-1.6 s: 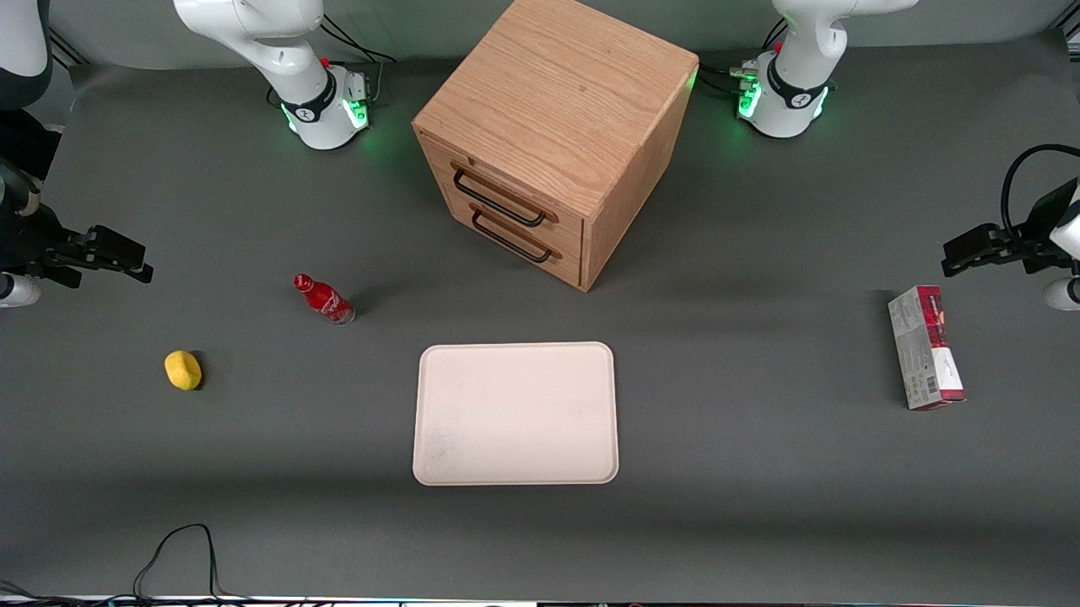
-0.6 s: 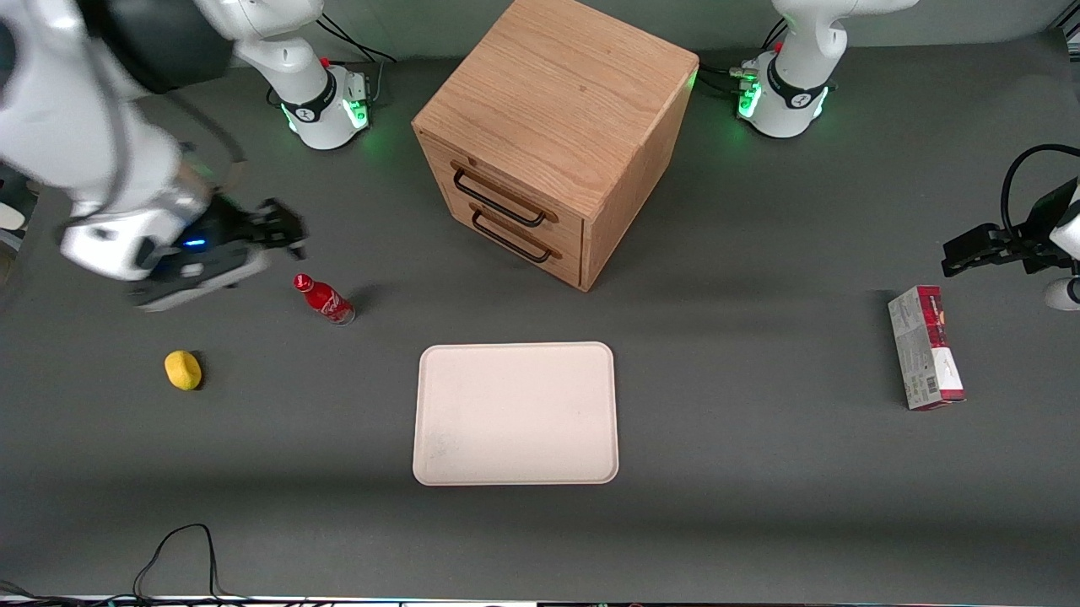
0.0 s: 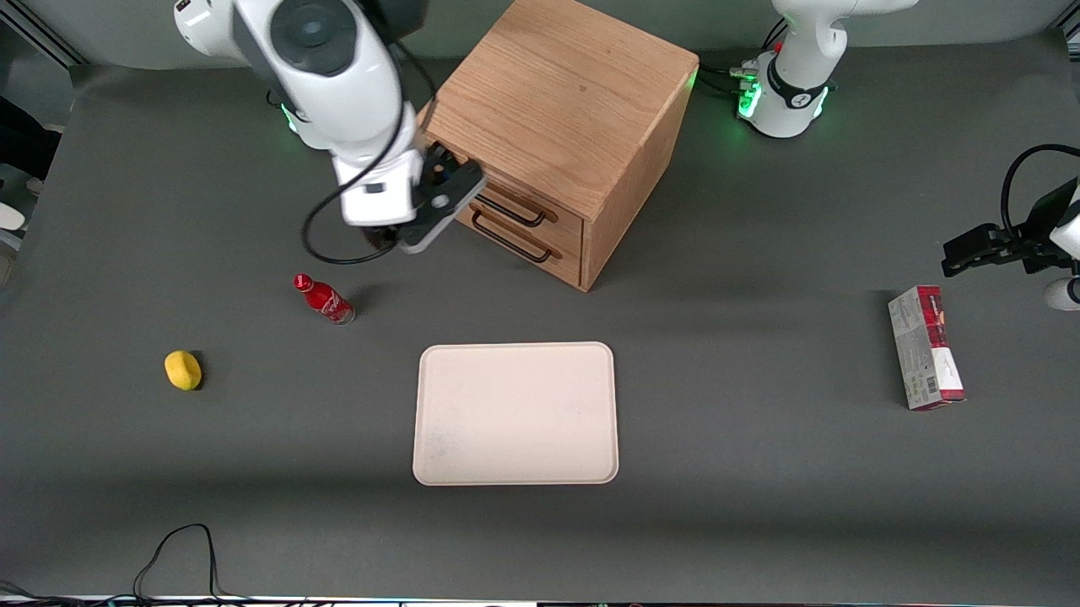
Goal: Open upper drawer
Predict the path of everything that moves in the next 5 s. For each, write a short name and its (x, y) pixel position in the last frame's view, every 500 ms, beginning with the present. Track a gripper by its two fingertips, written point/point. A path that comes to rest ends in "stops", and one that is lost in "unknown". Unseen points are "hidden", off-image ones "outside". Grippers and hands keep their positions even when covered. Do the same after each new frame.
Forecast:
gripper: (404, 243)/(447, 199) (456, 220)/(489, 172) (463, 225)/(493, 178) (465, 240)/(492, 194) (467, 247)/(493, 202) (468, 249)/(494, 205) (471, 249)/(495, 204) (472, 248)/(496, 202) (473, 250)/(494, 204) (474, 254)/(496, 208) (463, 258)/(487, 211)

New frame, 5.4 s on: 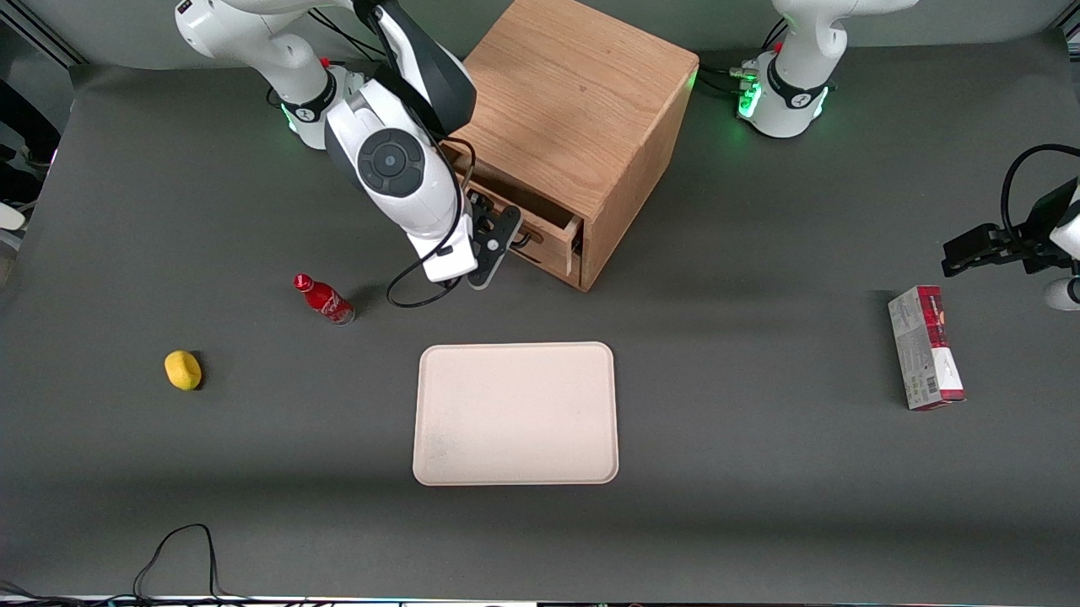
wooden drawer with black handle: (526, 157) (513, 177) (499, 197) (488, 214) (478, 229) (469, 241) stops
gripper: (459, 273)/(484, 228) (442, 293)/(470, 248) (427, 315)/(457, 271) (413, 334)/(444, 290) (395, 351)/(428, 307) (384, 362)/(418, 320) (376, 367)/(411, 325) (323, 363)/(371, 318) (215, 317)/(281, 289) (130, 298)/(198, 292) (82, 290)/(145, 291)

